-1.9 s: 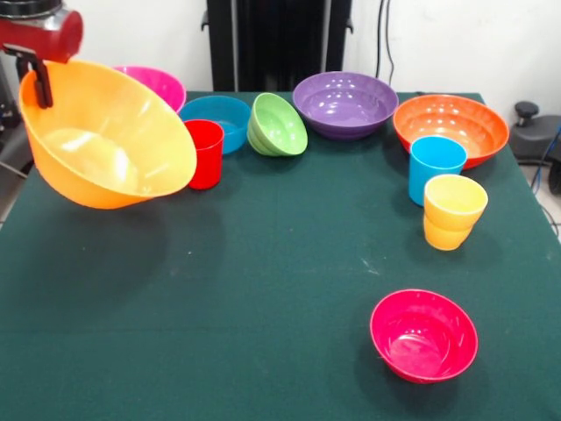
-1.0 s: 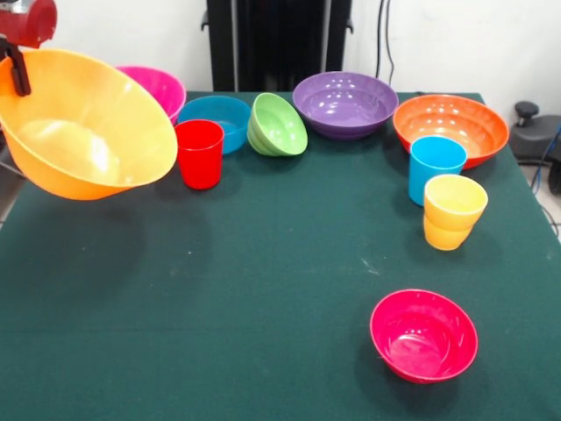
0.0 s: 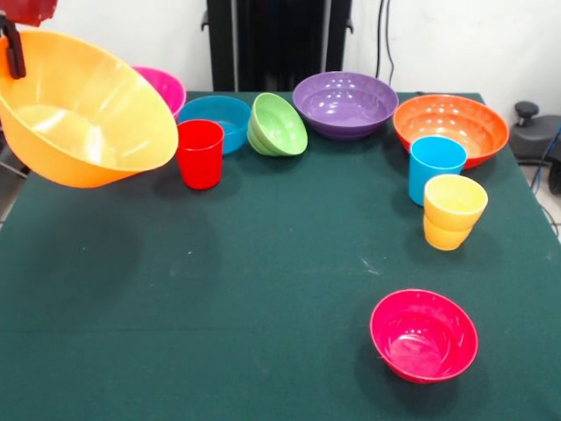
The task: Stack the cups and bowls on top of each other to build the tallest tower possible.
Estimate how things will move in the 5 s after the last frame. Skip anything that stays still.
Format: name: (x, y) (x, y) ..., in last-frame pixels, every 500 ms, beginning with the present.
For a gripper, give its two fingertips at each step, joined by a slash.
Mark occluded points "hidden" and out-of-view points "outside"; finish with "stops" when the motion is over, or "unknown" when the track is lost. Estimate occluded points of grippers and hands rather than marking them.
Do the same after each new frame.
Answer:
large yellow-orange bowl: (83, 110) (87, 94) (90, 89) (89, 91) (98, 100) (113, 115) (116, 120) (117, 123) (117, 121) (109, 121) (95, 127)
gripper: (14, 77)/(14, 77) (19, 55)/(19, 55) (19, 57)/(19, 57) (18, 56)/(18, 56) (30, 69)/(30, 69) (50, 88)/(50, 88) (53, 95)/(53, 95) (53, 95)/(53, 95) (54, 94)/(54, 94) (44, 91)/(44, 91) (25, 95)/(25, 95)

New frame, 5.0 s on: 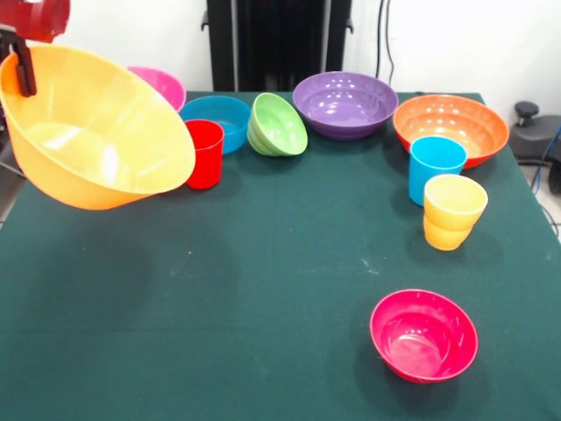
large yellow-orange bowl: (95, 127) (112, 140) (110, 143) (112, 142) (117, 139) (123, 139) (130, 134) (143, 133) (158, 134) (175, 135) (180, 134)
gripper: (25, 95)/(25, 95) (43, 112)/(43, 112) (43, 113)/(43, 113) (43, 113)/(43, 113) (49, 111)/(49, 111) (56, 110)/(56, 110) (64, 107)/(64, 107) (70, 103)/(70, 103) (90, 107)/(90, 107) (108, 109)/(108, 109) (114, 108)/(114, 108)

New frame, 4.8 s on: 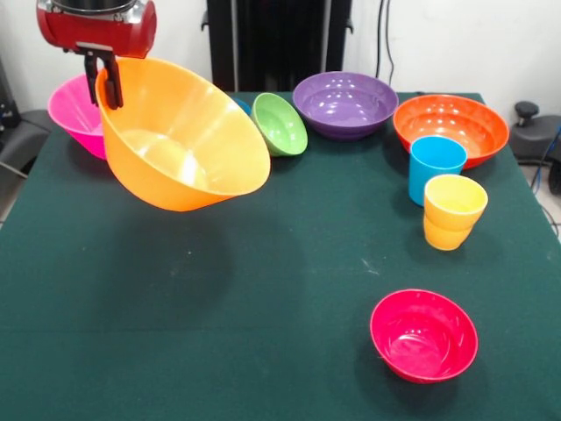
large yellow-orange bowl: (178, 134) (182, 134) (199, 136) (216, 137) (216, 137) (216, 137) (223, 136) (236, 134) (243, 131) stops
gripper: (112, 108)/(112, 108) (116, 108)/(116, 108) (132, 110)/(132, 110) (148, 112)/(148, 112) (149, 111)/(149, 111) (149, 111)/(149, 111) (154, 112)/(154, 112) (169, 109)/(169, 109) (174, 105)/(174, 105) stops

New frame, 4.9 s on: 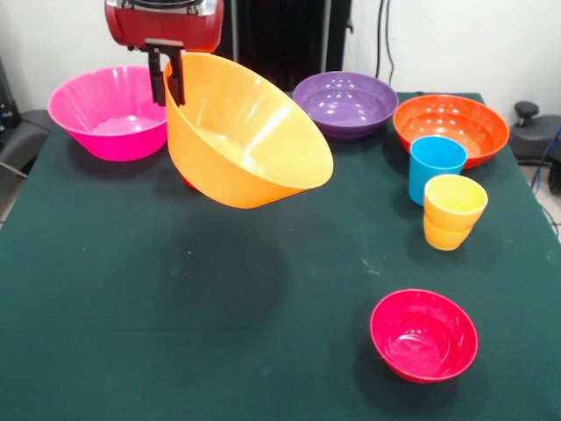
large yellow-orange bowl: (243, 132) (244, 131) (159, 167) (58, 172) hidden hidden hidden hidden hidden hidden hidden
gripper: (174, 106)/(174, 106) (174, 105)/(174, 105) (185, 106)/(164, 104) (192, 105)/(153, 102) (189, 101)/(149, 97) (189, 101)/(149, 97) (189, 101)/(150, 97) (190, 108)/(150, 104) (190, 116)/(150, 113) (173, 114)/(133, 111) (159, 113)/(119, 109)

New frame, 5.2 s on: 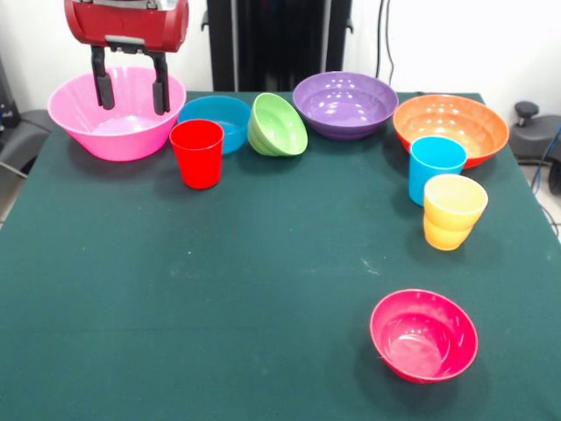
gripper: (159, 113)/(119, 109) (159, 113)/(119, 109) (154, 112)/(115, 108) (134, 110)/(95, 105) (132, 109)/(93, 105) (131, 110)/(92, 105) (120, 106)/(82, 101) (108, 98)/(72, 93) (117, 96)/(82, 91) (124, 95)/(89, 91) (132, 96)/(98, 93)

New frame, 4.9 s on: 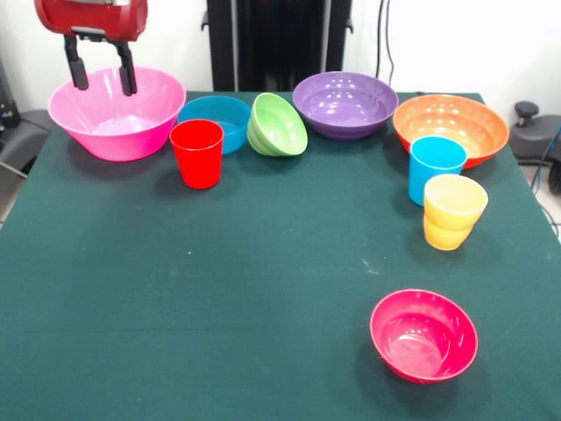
gripper: (128, 95)/(93, 91) (135, 97)/(101, 93) (138, 99)/(105, 96) (147, 103)/(114, 101) (150, 103)/(117, 100) (150, 102)/(117, 100) (148, 99)/(115, 96) (158, 94)/(123, 93) (160, 96)/(123, 98) (174, 109)/(138, 114) (184, 115)/(149, 121)

